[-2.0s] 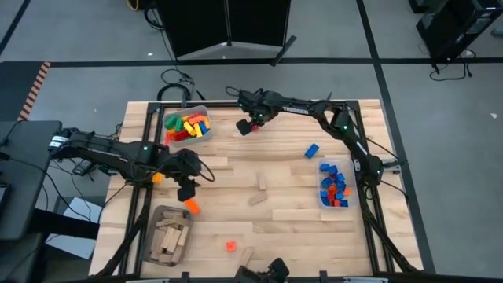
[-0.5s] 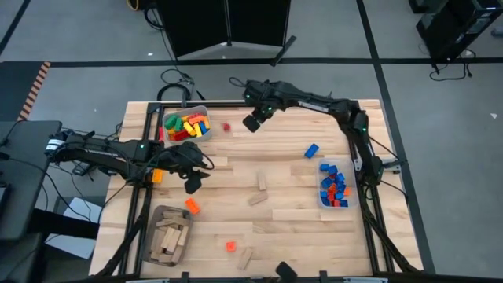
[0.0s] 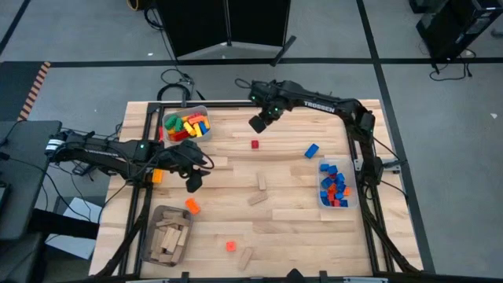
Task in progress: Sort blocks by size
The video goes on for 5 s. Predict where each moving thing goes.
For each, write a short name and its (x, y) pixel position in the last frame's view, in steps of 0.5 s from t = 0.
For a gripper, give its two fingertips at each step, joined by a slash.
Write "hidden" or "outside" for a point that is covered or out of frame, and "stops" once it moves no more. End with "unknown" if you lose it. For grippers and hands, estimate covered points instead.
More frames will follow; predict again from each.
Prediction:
robot's left gripper: (207, 164)/(210, 173) (209, 158)/(213, 167) (209, 158)/(213, 167) (209, 158)/(213, 167) (209, 158)/(213, 167) (209, 158)/(213, 167) (211, 158)/(214, 167) (214, 155)/(218, 164) (216, 149)/(221, 158) (213, 143)/(219, 151) (173, 160)/(179, 168)
robot's right gripper: (265, 120)/(268, 118) (253, 140)/(260, 132) (252, 149)/(256, 138) (252, 151)/(254, 142) (252, 153)/(254, 145) (251, 155)/(253, 148) (258, 154)/(262, 148) (293, 159)/(298, 154) (322, 174)/(328, 169) (328, 176)/(334, 168) (320, 170)/(325, 161)

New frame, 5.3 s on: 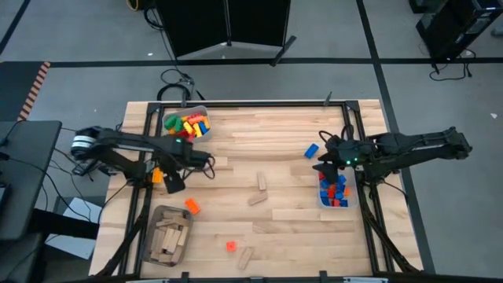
yellow toy brick: (158, 176) (158, 175) (158, 175) (158, 176) (157, 177) (157, 179) (157, 180) (158, 182) (159, 185) (160, 188) (160, 190)
robot's left gripper: (165, 168)/(168, 178) (164, 174)/(164, 183) (160, 171)/(159, 178) (161, 174)/(160, 181) (175, 168)/(175, 175) (162, 171)/(161, 178) (157, 174)/(157, 181) (158, 179)/(160, 186) (173, 175)/(175, 182) (160, 172)/(162, 180) (159, 175)/(162, 183)

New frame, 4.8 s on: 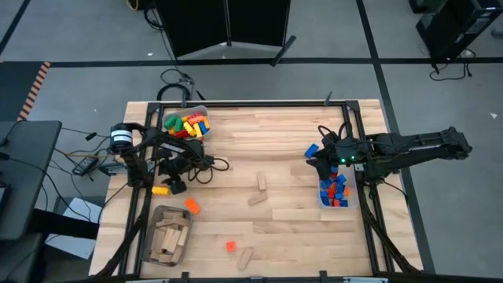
yellow toy brick: (160, 190) (160, 190) (160, 190) (160, 190) (160, 190) (166, 189) (169, 186) (171, 183) hidden hidden (186, 131)
robot's left gripper: (159, 176)/(162, 183) (164, 172)/(167, 179) (165, 178)/(166, 186) (168, 184)/(169, 192) (159, 184)/(159, 192) (169, 186)/(169, 194) (175, 182)/(176, 190) (180, 180)/(181, 185) (206, 148)/(207, 152) (188, 123)/(193, 126) (183, 115)/(191, 120)

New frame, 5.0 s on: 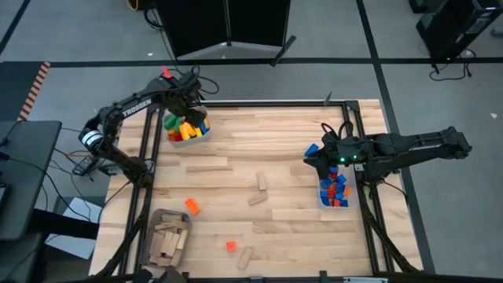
plain wooden block: (262, 182) (262, 182) (262, 182) (262, 182) (262, 182) hidden hidden hidden hidden (289, 148) (287, 143)
robot's left gripper: (183, 115)/(191, 120) (199, 108)/(206, 113) (216, 135)/(221, 143) (214, 152)/(218, 160) (215, 155)/(219, 163) (216, 156)/(219, 164) (217, 155)/(220, 164) (222, 154)/(226, 162) (245, 140)/(249, 147) (269, 143)/(275, 151) (274, 139)/(283, 146)
robot's right gripper: (303, 161)/(307, 156) (301, 161)/(305, 154) (281, 167)/(284, 156) (263, 165)/(270, 154) (259, 182)/(269, 177) (258, 184)/(269, 180) (268, 183)/(275, 180) (275, 179)/(278, 175) (302, 150)/(307, 145) (286, 152)/(289, 147) (285, 146)/(288, 141)

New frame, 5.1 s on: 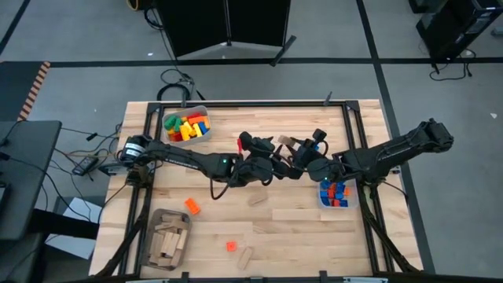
robot's left gripper: (273, 137)/(282, 144) (275, 133)/(284, 140) (281, 129)/(290, 136) (290, 130)/(295, 134) (291, 131)/(294, 133) (270, 131)/(272, 133) (223, 179)/(225, 182) (180, 224)/(182, 226) (165, 242)/(168, 244) (156, 239)/(165, 244) (160, 240)/(168, 245)
robot's right gripper: (286, 144)/(290, 138) (289, 137)/(292, 131) (288, 138)/(292, 132) (288, 139)/(291, 133) (286, 142)/(293, 130) (296, 141)/(306, 126) (295, 158)/(303, 147) (292, 172)/(298, 163) (294, 183)/(299, 174) stops

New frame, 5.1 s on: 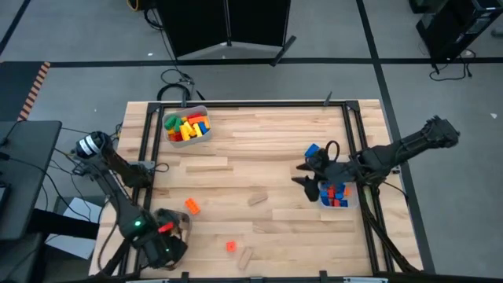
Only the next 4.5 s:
blue toy brick: (312, 150) (312, 150) (312, 150) (312, 150) (312, 150) (325, 149) (337, 148) stops
robot's left gripper: (165, 240)/(173, 246) (197, 216)/(204, 222) (226, 191)/(232, 197) (229, 169)/(234, 175) (225, 156)/(229, 163) stops
robot's right gripper: (292, 180)/(296, 169) (290, 140)/(295, 127) (304, 143)/(302, 130) (308, 151)/(301, 142) (311, 157)/(303, 149) (297, 150)/(292, 142) (301, 134)/(304, 126) (329, 136)/(335, 129) (334, 149)/(340, 143) (331, 151)/(336, 143)

